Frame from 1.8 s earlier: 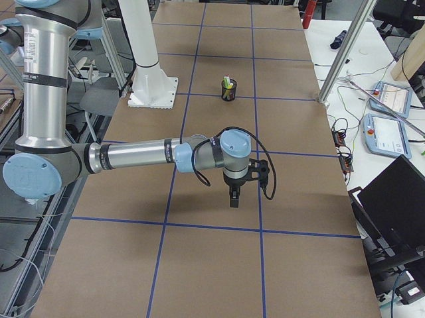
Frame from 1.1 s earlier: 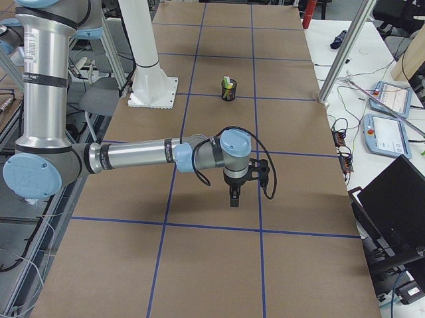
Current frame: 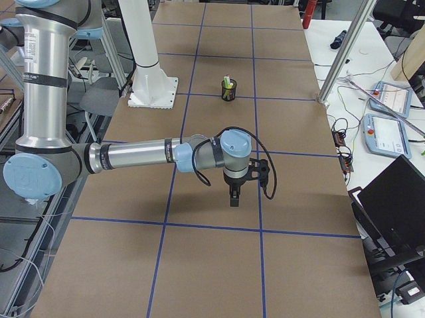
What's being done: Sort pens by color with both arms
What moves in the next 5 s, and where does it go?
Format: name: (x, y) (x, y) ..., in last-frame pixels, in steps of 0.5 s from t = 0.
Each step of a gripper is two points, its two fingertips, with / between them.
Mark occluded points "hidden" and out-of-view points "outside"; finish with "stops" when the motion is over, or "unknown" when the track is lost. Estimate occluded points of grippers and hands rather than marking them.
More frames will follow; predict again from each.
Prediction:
robot's left gripper: outside outside outside outside outside outside outside outside (236, 1)/(240, 4) (238, 18)/(245, 21) (234, 38)/(243, 42)
robot's right gripper: (235, 181)/(234, 203) (236, 180)/(235, 202) (236, 180)/(236, 202) (236, 178)/(237, 200) (236, 172)/(236, 194) (242, 159)/(241, 180) (251, 133)/(248, 153) (249, 134)/(246, 153) (246, 142)/(243, 162) (243, 150)/(241, 170) (241, 154)/(239, 174)

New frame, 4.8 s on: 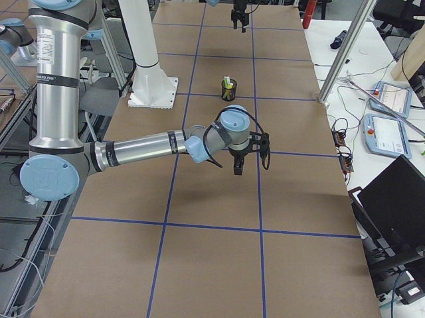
blue pen: (229, 89) (229, 89) (229, 89) (229, 89) (229, 89) (229, 88) (229, 85) (229, 81) (233, 71) (249, 70) (263, 72)
robot's left gripper: (236, 30)/(244, 33) (233, 47)/(243, 50) (232, 59)/(244, 61) (226, 68)/(238, 70) (224, 74)/(236, 76) (224, 76)/(235, 78) (227, 78)/(231, 79) (228, 75)/(230, 76) (232, 61)/(234, 61) (245, 56)/(248, 56) (260, 65)/(263, 64)

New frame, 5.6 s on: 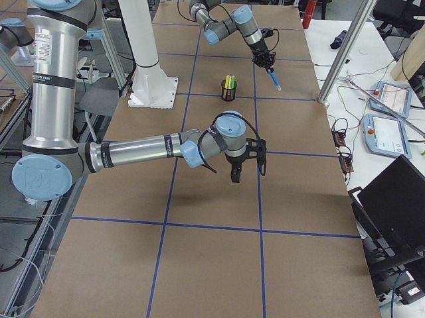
blue pen: (275, 80) (273, 86) (271, 91) (269, 96) (266, 100) (265, 101) (262, 103) (257, 105) (252, 107) stops
robot's left gripper: (271, 72)/(273, 72) (269, 79)/(272, 78) (267, 84)/(270, 83) (264, 89)/(267, 88) (261, 93)/(263, 93) (260, 94)/(263, 94) (261, 92)/(265, 91) (255, 88)/(268, 86) (256, 74)/(267, 72) (253, 56)/(258, 60) (251, 39)/(251, 47)

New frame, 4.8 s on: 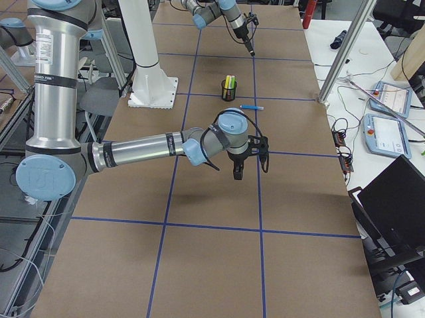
robot's left gripper: (251, 47)/(253, 54) (252, 30)/(250, 38) (252, 16)/(248, 25) (250, 11)/(247, 19) (248, 10)/(245, 18) (247, 8)/(244, 16) stops
robot's right gripper: (242, 156)/(240, 176) (248, 145)/(246, 165) (251, 117)/(247, 135) (249, 89)/(243, 105) (242, 69)/(235, 82) (237, 61)/(231, 72) (236, 63)/(231, 70) (234, 68)/(230, 73) (232, 71)/(229, 75) (233, 74)/(230, 77) (232, 76)/(230, 78)

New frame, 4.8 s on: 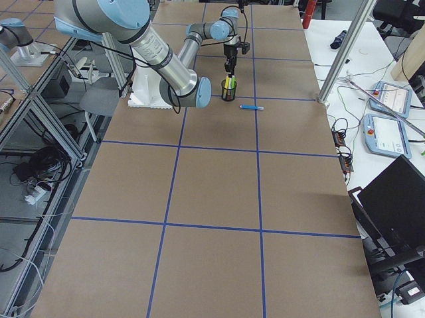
white marker with red cap: (228, 87) (228, 85) (228, 83) (228, 81) (231, 71) (244, 67) (252, 72) (258, 79) (265, 86) (264, 90) (261, 94)
robot's right gripper: (232, 75)/(230, 78) (231, 76)/(230, 78) (232, 74)/(231, 76) (228, 71)/(227, 73) (231, 62)/(230, 63) (249, 54)/(249, 56) (268, 61)/(267, 63) (265, 72)/(264, 74) (262, 78)/(261, 80) (260, 80)/(259, 82) (259, 82)/(258, 84)

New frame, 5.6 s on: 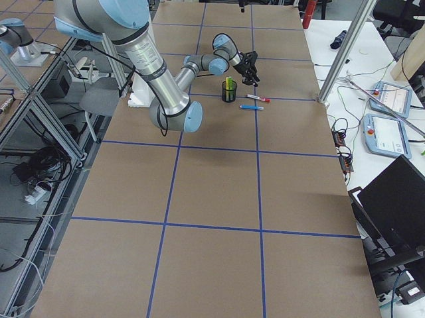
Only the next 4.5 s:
robot's left gripper: (246, 5)/(244, 12) (247, 5)/(244, 12) (250, 8)/(251, 14) (247, 33)/(247, 38) (240, 54)/(238, 60) (239, 64)/(237, 69) (240, 72)/(240, 75) (236, 78)/(236, 79) (233, 79)/(233, 81) (231, 80)/(231, 80)
robot's right gripper: (259, 82)/(257, 86) (256, 76)/(254, 83) (257, 73)/(254, 82) (252, 87)/(250, 100) (251, 111)/(250, 126) (250, 128)/(251, 145) (249, 131)/(250, 148) stops

